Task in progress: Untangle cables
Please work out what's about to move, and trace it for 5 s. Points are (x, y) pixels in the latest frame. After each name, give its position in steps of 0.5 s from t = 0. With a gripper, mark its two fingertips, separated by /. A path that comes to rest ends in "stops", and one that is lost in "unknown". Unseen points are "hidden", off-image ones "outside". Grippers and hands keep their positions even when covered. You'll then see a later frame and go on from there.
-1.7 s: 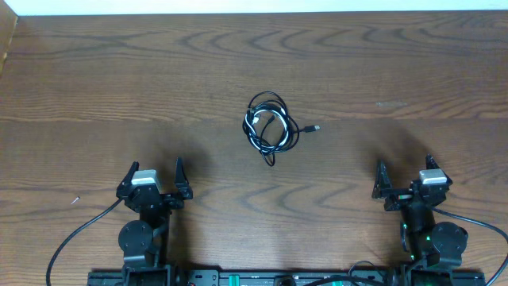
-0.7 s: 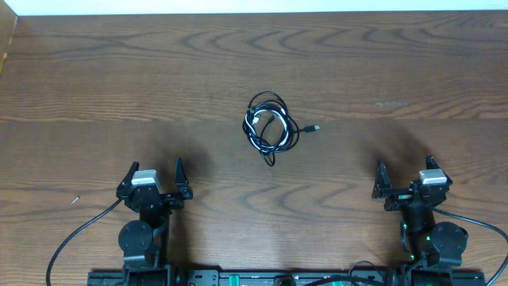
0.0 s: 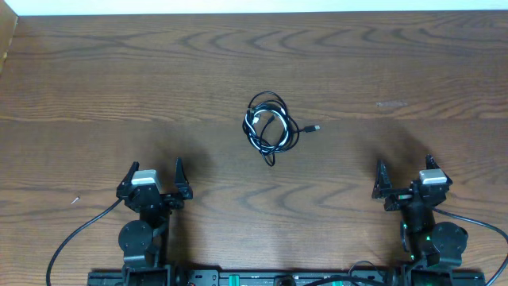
robot's left gripper: (138, 163)/(179, 160) (138, 163)/(179, 160) (138, 163)/(179, 160) (138, 163)/(179, 160) (138, 163)/(179, 160) (138, 163)/(179, 159) (137, 162)/(178, 159) (133, 153)/(175, 150) (129, 138)/(172, 135) (124, 129)/(169, 126) (134, 102)/(177, 100)
robot's right gripper: (380, 161)/(424, 157) (380, 161)/(424, 157) (380, 161)/(424, 157) (380, 161)/(424, 157) (380, 161)/(424, 157) (380, 161)/(424, 157) (380, 160)/(425, 155) (380, 160)/(425, 155) (378, 160)/(423, 154) (382, 138)/(429, 128) (369, 94)/(408, 83)

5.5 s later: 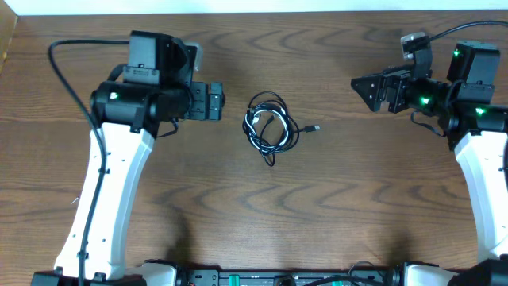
robot's left gripper: (184, 94)/(223, 99) (215, 117)/(239, 114) (256, 137)/(278, 136) (267, 140)/(279, 141) (255, 130)/(268, 133) (262, 139)/(263, 140) (286, 134)/(287, 134) (296, 159)/(319, 172) (287, 136)/(314, 151) (239, 117)/(262, 114) (258, 137)/(271, 132)
robot's right gripper: (352, 82)/(380, 74) (354, 87)/(380, 82) (357, 89)/(385, 85) (357, 90)/(385, 86) (358, 91)/(387, 88) (359, 91)/(389, 88) (359, 91)/(390, 88) (359, 93)/(389, 91) stops

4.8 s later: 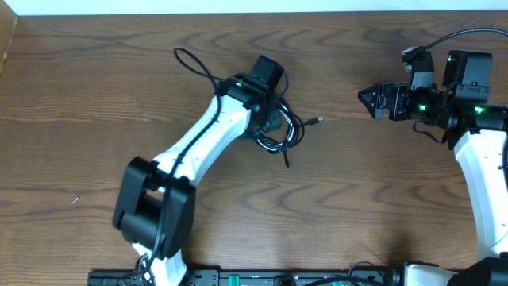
black cable: (279, 126) (279, 126) (283, 127) (288, 129) (286, 127) (282, 125) (282, 131) (280, 122) (277, 103) (269, 98) (250, 93)
white cable: (272, 128) (272, 128) (275, 128) (281, 129) (281, 123) (278, 119) (276, 131) (275, 129) (275, 117) (271, 115) (260, 114)
robot's left gripper: (255, 128)/(270, 123) (260, 140)/(272, 135) (264, 138)/(274, 133) (266, 140)/(270, 138) (265, 138)/(267, 138) (265, 109)/(266, 109) (273, 103)/(274, 102) (280, 28)/(282, 28) (246, 4)/(247, 4) outside outside
robot's right gripper: (360, 94)/(391, 91) (361, 95)/(393, 93) (361, 95)/(393, 93) (361, 95)/(393, 93) (360, 95)/(393, 93) (338, 98)/(366, 95) (317, 105)/(341, 102) (315, 105)/(340, 103) (313, 105)/(337, 103) (305, 98)/(330, 93) (274, 98)/(297, 88)

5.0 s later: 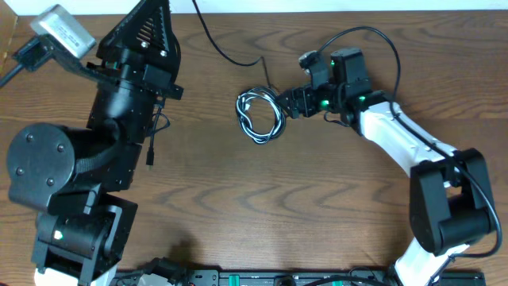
black cable: (250, 93) (231, 97) (225, 101) (226, 101) (249, 107) (281, 114) (262, 132) (263, 127) (280, 120) (293, 112) (290, 106)
white cable: (260, 114) (240, 118) (236, 121) (237, 120) (276, 126) (342, 114) (341, 114) (335, 106) (346, 97) (356, 87) (360, 74)
robot's left gripper: outside outside outside outside (122, 37)/(124, 36) (160, 84)/(162, 84) (188, 124)/(215, 121) (205, 108)/(240, 104) (211, 104)/(245, 102) stops
robot's right gripper: (274, 98)/(297, 88) (255, 102)/(276, 94) (254, 127)/(265, 127) (262, 124)/(262, 124) (302, 123)/(302, 123) (356, 88)/(356, 88) (343, 85)/(343, 85) (331, 84)/(331, 84) (324, 68)/(327, 70) (366, 60)/(391, 79) (372, 70)/(406, 78)

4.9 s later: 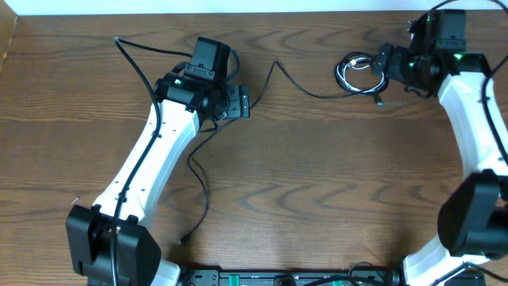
black cable: (291, 106) (289, 106) (288, 108) (290, 111) (281, 115) (274, 118) stops
white cable: (360, 74) (360, 74) (360, 75) (363, 87) (344, 99) (329, 106) stops
robot's left gripper: (212, 105)/(244, 103) (223, 95)/(254, 101) (225, 94)/(256, 102) (225, 94)/(256, 102) (224, 96)/(255, 103) (233, 99)/(264, 105) (279, 113)/(305, 119) (294, 123)/(318, 120) (294, 121)/(315, 118) (297, 121)/(310, 119) (305, 117)/(307, 117)
robot's right gripper: (372, 64)/(406, 73) (364, 84)/(389, 87) (349, 93)/(368, 86) (349, 95)/(349, 95) (303, 94)/(324, 102) (335, 77)/(360, 87) (362, 80)/(387, 92) (362, 82)/(387, 94) (355, 84)/(381, 94) stops

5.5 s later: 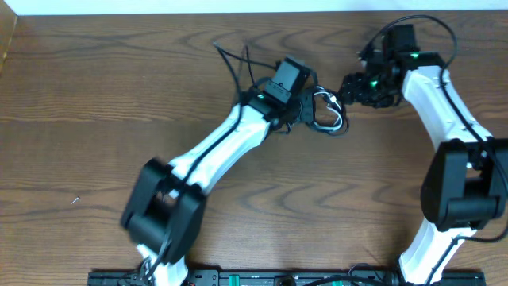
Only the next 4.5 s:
black cable: (271, 118) (271, 123) (270, 127) stops
white cable: (324, 110) (317, 117) (311, 125) stops
robot's left gripper: (307, 105)/(308, 105) (309, 95)/(310, 95) (300, 110)/(302, 110) (295, 102)/(296, 102) (204, 38)/(206, 37) (262, 85)/(275, 84) (280, 125)/(292, 123) (282, 121)/(294, 118) (281, 125)/(293, 123) (279, 130)/(287, 128)
robot's right gripper: (336, 98)/(358, 100) (325, 113)/(338, 115) (312, 110)/(327, 113) (308, 121)/(324, 123) (322, 115)/(339, 119) stops

